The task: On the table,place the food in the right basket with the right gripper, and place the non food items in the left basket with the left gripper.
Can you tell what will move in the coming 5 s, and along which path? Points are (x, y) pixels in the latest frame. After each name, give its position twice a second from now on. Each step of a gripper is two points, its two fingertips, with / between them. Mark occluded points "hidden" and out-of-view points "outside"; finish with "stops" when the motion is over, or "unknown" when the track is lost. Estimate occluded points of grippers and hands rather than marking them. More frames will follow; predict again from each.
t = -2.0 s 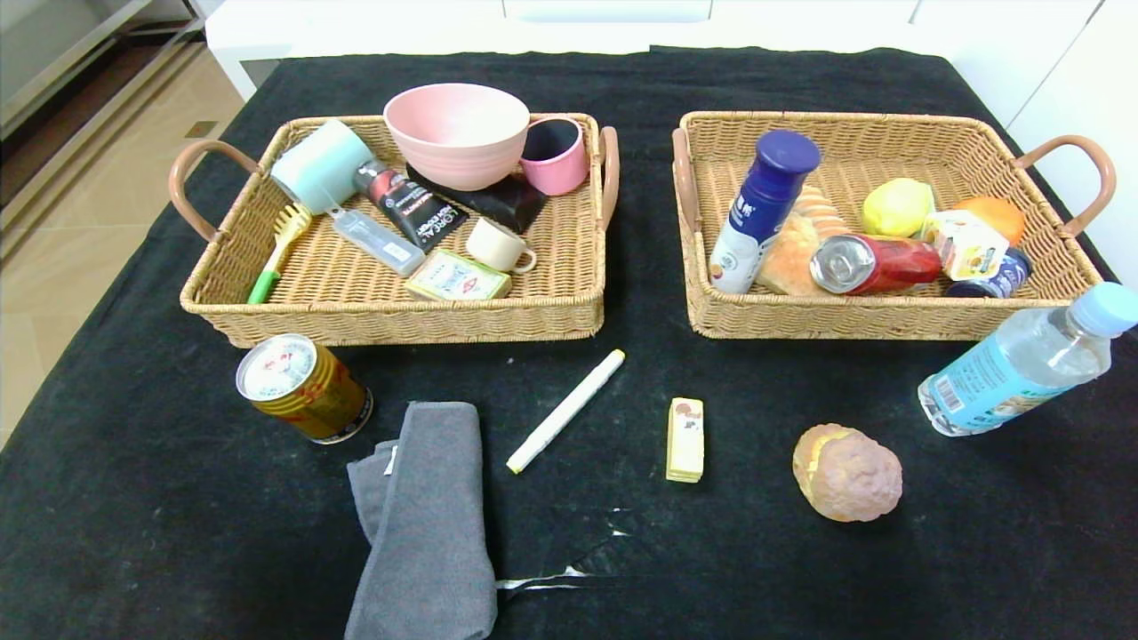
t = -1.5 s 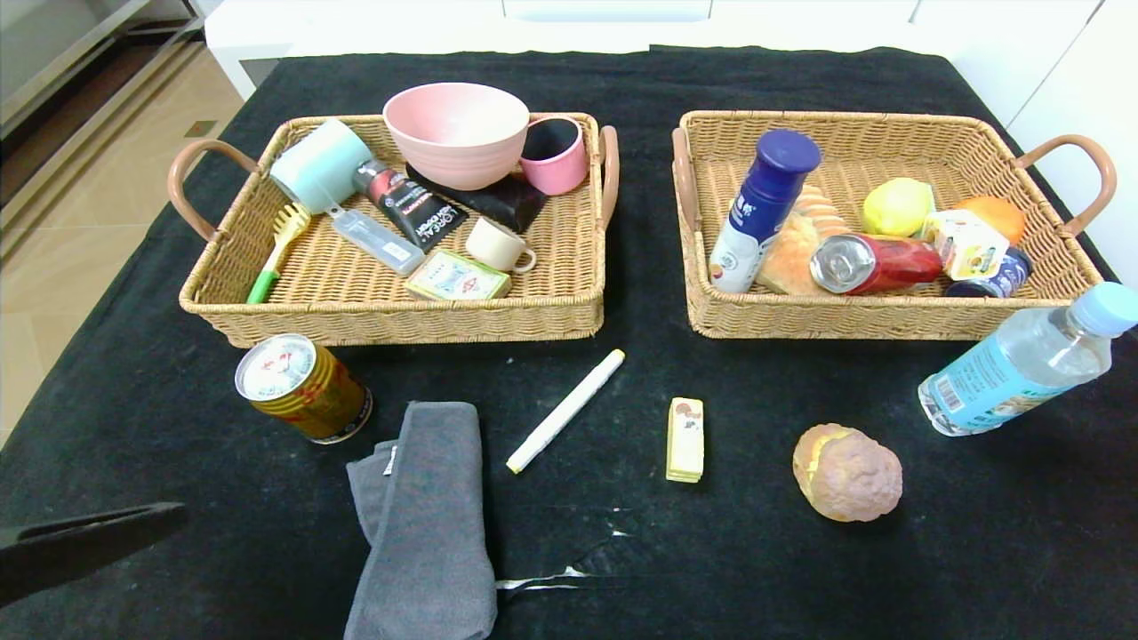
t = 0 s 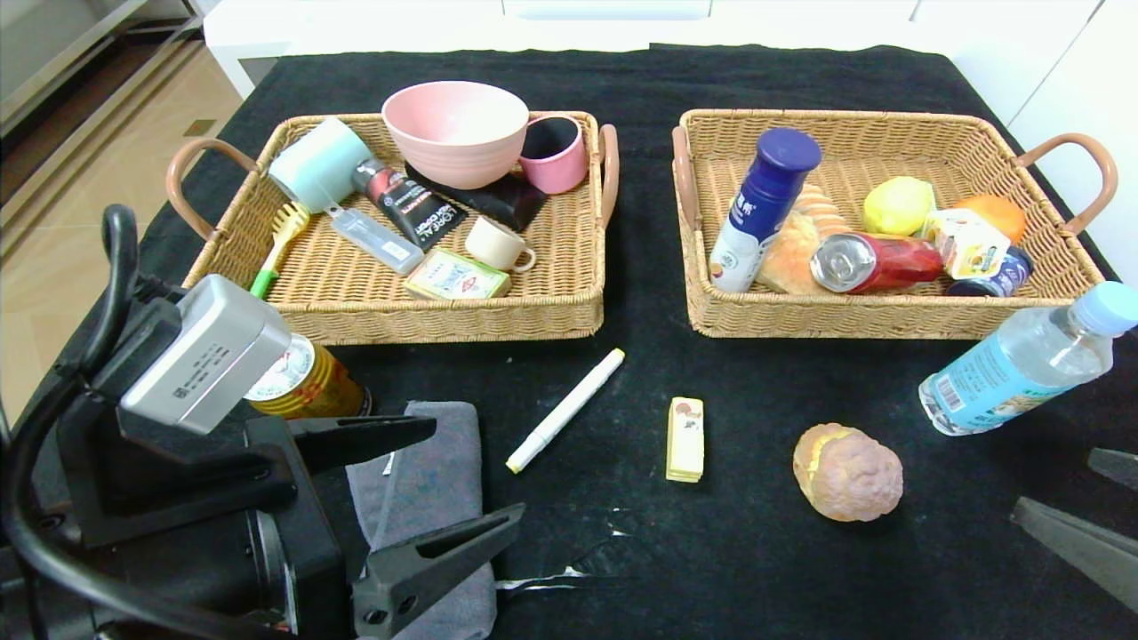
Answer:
water bottle with blue label: (1024, 364) (1024, 364) (1024, 364) (1024, 364) (1024, 364) (1025, 364) (1027, 363) (1027, 366) (1048, 322) (1089, 237) (1084, 150)
robot's left gripper: (432, 429)/(513, 519) (429, 430)/(510, 520) (422, 435)/(502, 529) (417, 433)/(497, 530) (415, 434)/(494, 531) (414, 435)/(494, 532) (411, 435)/(490, 535) stops
robot's right gripper: (1025, 509)/(1095, 459) (1047, 433)/outside (1009, 407)/(1127, 401) (1013, 379)/(1133, 378) (996, 354)/(1111, 357) (993, 342)/(1104, 346) (1010, 347)/(1075, 349) (1007, 349)/(1071, 351) (1033, 341)/(1099, 341) outside (1127, 93)/outside

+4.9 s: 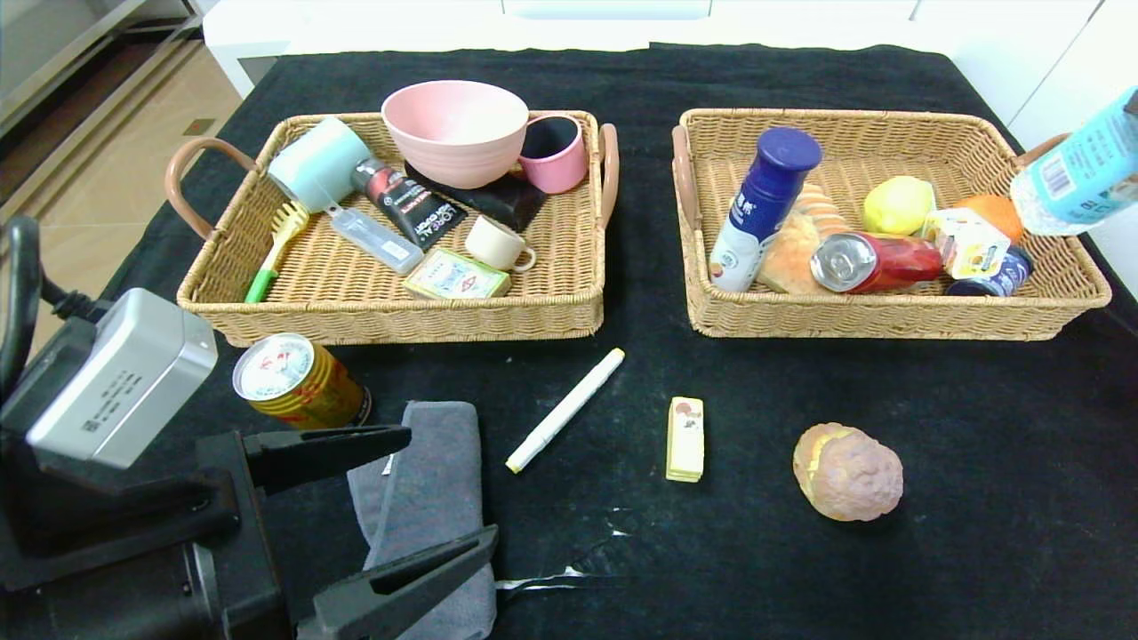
water bottle with blue label: (1095, 167) (1055, 107) (1031, 110) (1016, 125) (969, 171) (927, 202) (919, 208) stops
yellow lemon: (898, 206) (898, 206) (898, 206) (895, 206) (862, 186) (847, 176) stops
robot's right gripper: outside (1067, 72)/(1135, 81) (1023, 86)/(1084, 94) (1010, 102)/(1072, 110) (986, 111)/(1072, 121) (973, 143)/(1072, 152) (962, 252)/(1068, 250) (954, 355)/(1065, 348) (873, 397)/(980, 407) (827, 435)/(931, 437) (805, 456)/(907, 454)

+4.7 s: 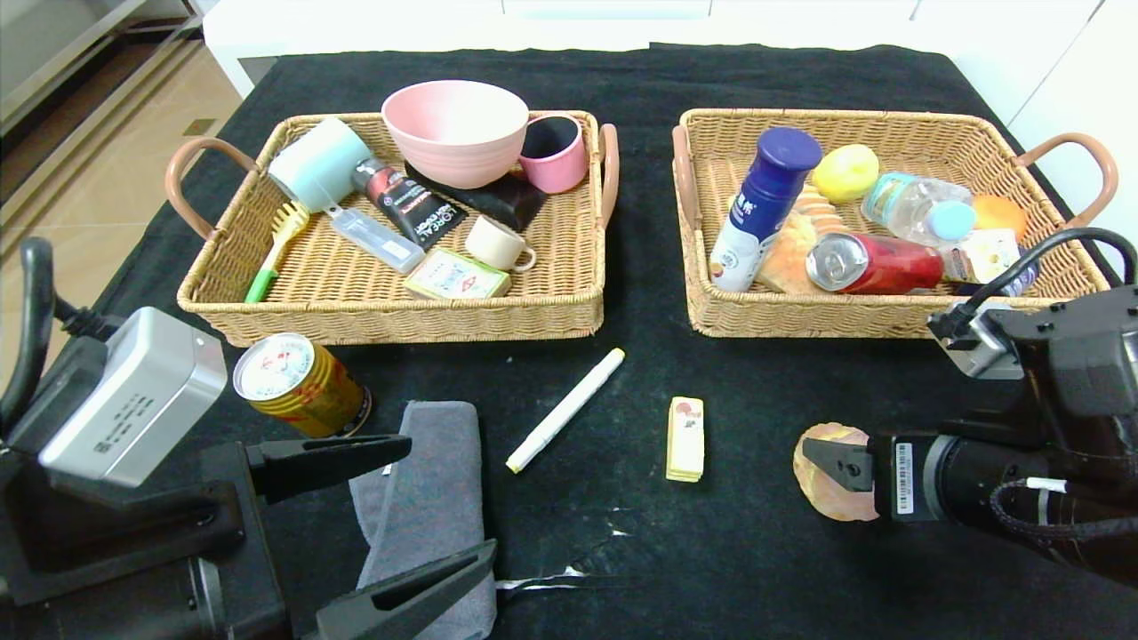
cream puff bun: (848, 473) (846, 473) (844, 473) (843, 473) (856, 466) (890, 389) (931, 287) (972, 185) (917, 158) (893, 152) (878, 154)
robot's right gripper: (816, 446)/(919, 446) (801, 460)/(902, 458) (811, 470)/(877, 467) (816, 475)/(869, 472) (826, 471)/(877, 469) (867, 426)/(921, 425) (968, 287)/(1028, 293) (940, 190)/(998, 196) (880, 160)/(932, 166) (856, 158)/(907, 163) (840, 156)/(918, 164)

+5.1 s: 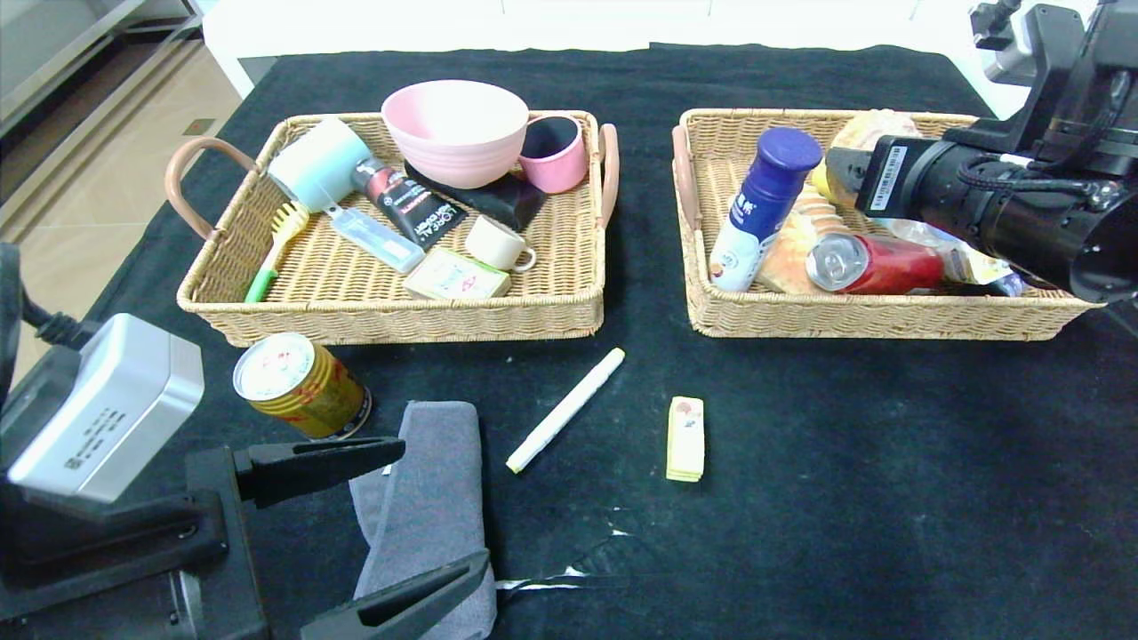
cream puff bun: (875, 155) (763, 153) (747, 157) (738, 161) stops
robot's left gripper: (401, 452)/(477, 565) (400, 451)/(476, 565) (399, 451)/(475, 565) (393, 446)/(469, 567) (383, 439)/(460, 559) (374, 432)/(451, 552) (357, 420)/(434, 546) stops
robot's right gripper: (837, 157)/(920, 164) (833, 159)/(929, 167) (840, 223)/(946, 220) (846, 325)/(960, 299) (753, 380)/(870, 356) (664, 393)/(776, 374) (641, 416)/(745, 396) (649, 419)/(737, 401) (681, 419)/(700, 416) stops

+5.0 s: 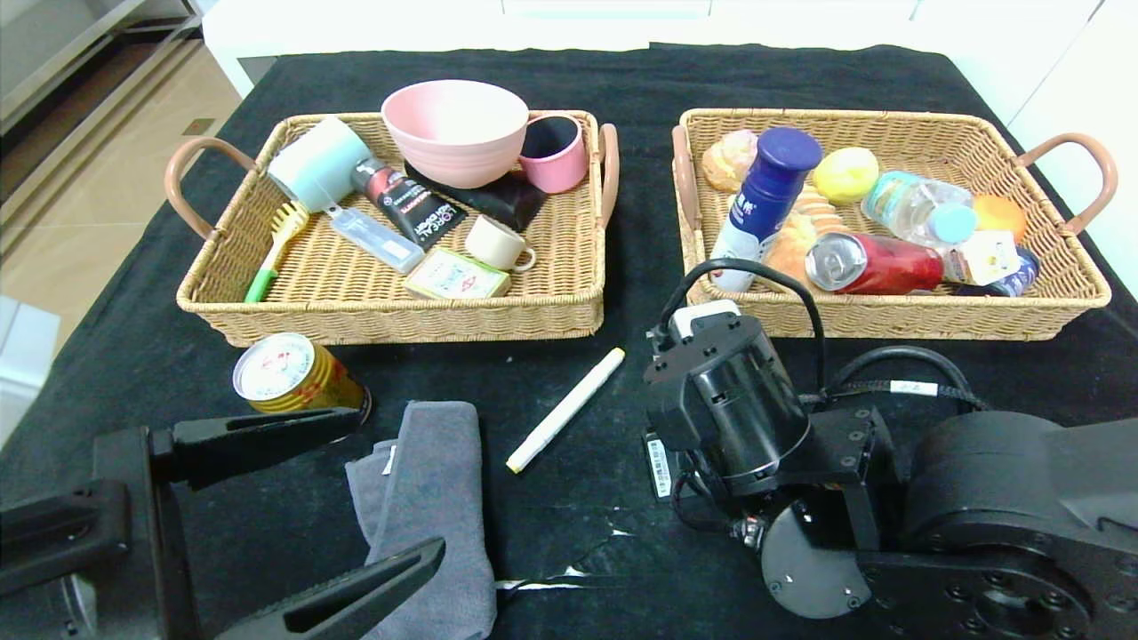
small yellow candy pack: hidden hidden hidden (941, 284) hidden hidden hidden (825, 180) (825, 184) stops
robot's right gripper: (684, 420)/(702, 416) (740, 394)/(760, 389) (864, 329)/(885, 327) (939, 275)/(963, 273) (926, 214)/(949, 214) (886, 152)/(907, 152) (855, 165)/(887, 166) (824, 170)/(902, 171) (800, 191)/(899, 188) (807, 244)/(918, 233) (783, 355)/(876, 313)

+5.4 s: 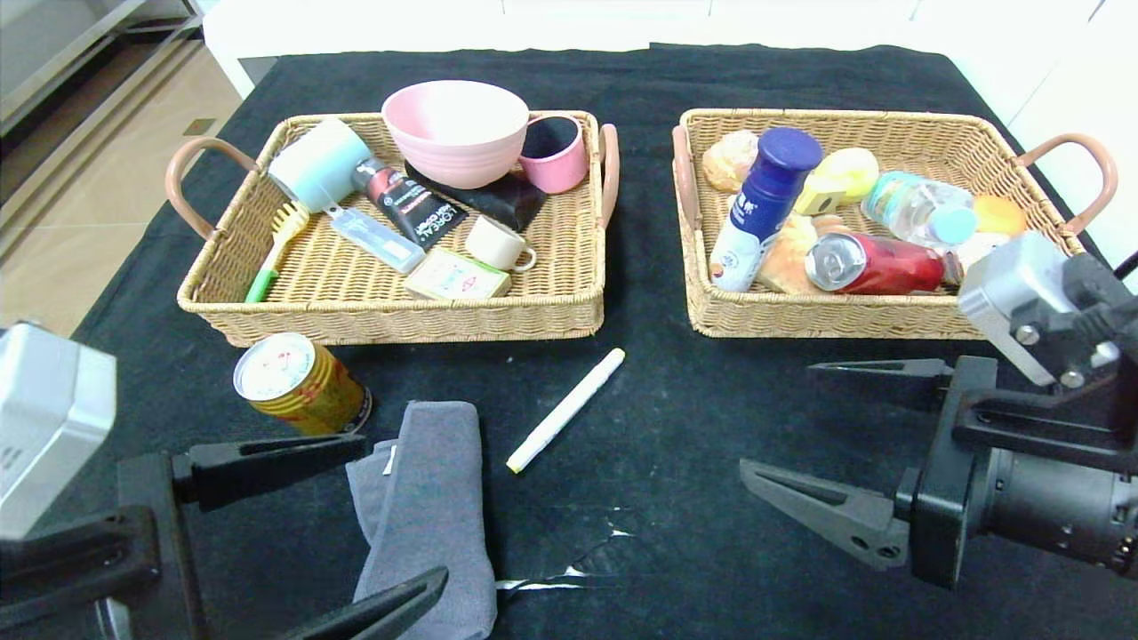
robot's left gripper: (360, 444)/(435, 573) (359, 451)/(438, 571) (344, 428)/(434, 530) (286, 442)/(391, 506) (317, 480)/(433, 500) (346, 508)/(461, 530) (356, 518)/(469, 541) (376, 514)/(486, 534) (398, 525)/(463, 538) (427, 536)/(434, 538) (426, 538)/(433, 540)
robot's right gripper: (754, 469)/(821, 378) (746, 479)/(797, 385) (754, 481)/(806, 393) (760, 489)/(812, 400) (761, 486)/(814, 398) (762, 484)/(815, 396) (762, 485)/(814, 397) (761, 486)/(814, 398) stops

